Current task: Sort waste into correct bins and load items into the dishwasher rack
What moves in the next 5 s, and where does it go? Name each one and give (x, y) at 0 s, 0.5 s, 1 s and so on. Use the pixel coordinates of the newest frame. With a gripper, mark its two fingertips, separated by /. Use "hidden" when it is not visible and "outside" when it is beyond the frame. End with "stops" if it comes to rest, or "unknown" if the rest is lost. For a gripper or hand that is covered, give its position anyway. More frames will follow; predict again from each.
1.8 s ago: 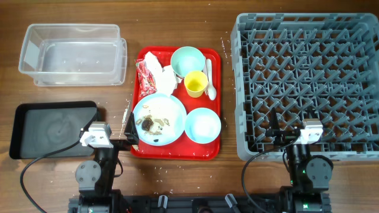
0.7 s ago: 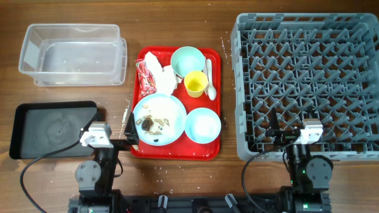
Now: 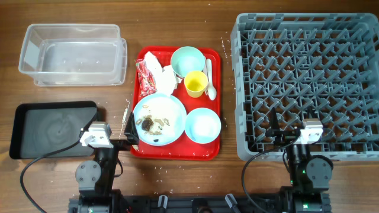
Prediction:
robot's left gripper: (100, 113)/(131, 114) (114, 112)/(143, 119) (150, 128)/(162, 137) (151, 129)/(160, 135) (131, 115)/(147, 117) (118, 73)/(148, 61) (133, 73)/(162, 65) (141, 74)/(152, 70) (144, 79)/(152, 77) (146, 78)/(153, 75) (149, 81)/(149, 81)

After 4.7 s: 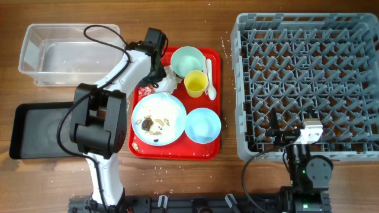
red wrapper: (145, 80) (145, 79) hidden (80, 59) stops
crumpled white napkin: (160, 74) (160, 74) (159, 74) (159, 75) (159, 75) (159, 75) (159, 75) (161, 76) (160, 74) (155, 67) (150, 65)
robot's left gripper: (146, 82)/(152, 80) (149, 82)/(149, 82) (146, 57)/(146, 57) (67, 36)/(79, 22) (96, 60)/(114, 39) (148, 70)/(166, 62) (146, 79)/(172, 67) (151, 78)/(165, 71) (156, 80)/(163, 77) (155, 62)/(155, 62) (150, 65)/(150, 65)

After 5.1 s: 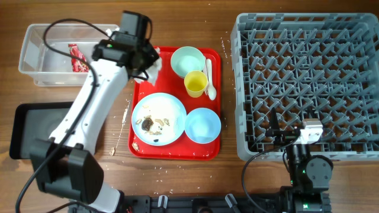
crumpled white napkin: (149, 65) (103, 61) (77, 59) stops
robot's left gripper: (148, 62)/(148, 62) (75, 39)/(75, 38) (54, 47)/(61, 33) (61, 69)/(73, 45) (61, 93)/(78, 63) stops
robot's right gripper: (274, 109)/(307, 107) (274, 109)/(307, 107) (274, 109)/(307, 107) (274, 109)/(307, 107) (274, 109)/(307, 107) (275, 108)/(308, 107) (277, 108)/(274, 107) (289, 103)/(294, 86) (233, 27)/(253, 16) (180, 43)/(211, 24) (170, 37)/(199, 24)

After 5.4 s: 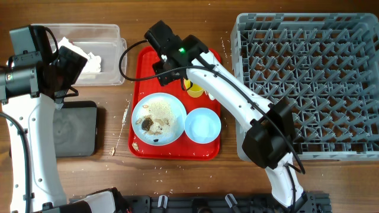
yellow cup: (196, 83) (196, 83) (196, 83) (199, 87) (216, 61) (294, 40) (274, 63) (260, 76) (262, 80) (269, 88) (269, 88)
robot's right gripper: (164, 75)/(183, 66) (179, 85)/(192, 80) (184, 90)/(189, 88) (189, 92)/(189, 92) (199, 63)/(199, 63) (288, 36)/(288, 36) (274, 61)/(274, 61) (260, 77)/(260, 77) (272, 80)/(272, 81) (296, 75)/(307, 84) (264, 66)/(264, 66)

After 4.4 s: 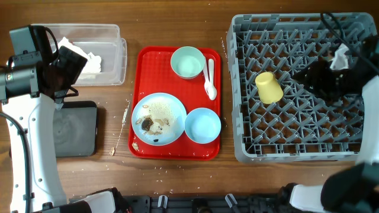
light blue bowl: (203, 125) (203, 125) (203, 125) (203, 125) (203, 125) (203, 125) (203, 125) (203, 126) (206, 130) (233, 104) (276, 64)
robot's right gripper: (294, 77)/(304, 85) (265, 61)/(265, 61) (270, 76)/(271, 76) (283, 87)/(283, 87) (199, 110)/(218, 104) (184, 150)/(204, 134) (193, 147)/(201, 140) (195, 146)/(198, 143) (196, 145)/(196, 145) (197, 122)/(197, 122) (293, 55)/(293, 55)

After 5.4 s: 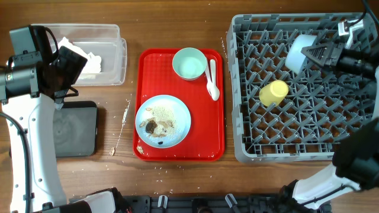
light blue bowl: (300, 53) (297, 62) (295, 71) (293, 78) (293, 80) (294, 83) stops
robot's right gripper: (303, 50)/(303, 50) (301, 50)/(301, 51) (304, 57)/(304, 58) (332, 61)/(338, 69) (296, 54)/(296, 54) (312, 86)/(312, 86) (258, 40)/(274, 43) (155, 70)/(177, 59) (170, 69)/(185, 60) (177, 69)/(185, 63) (182, 75)/(182, 75)

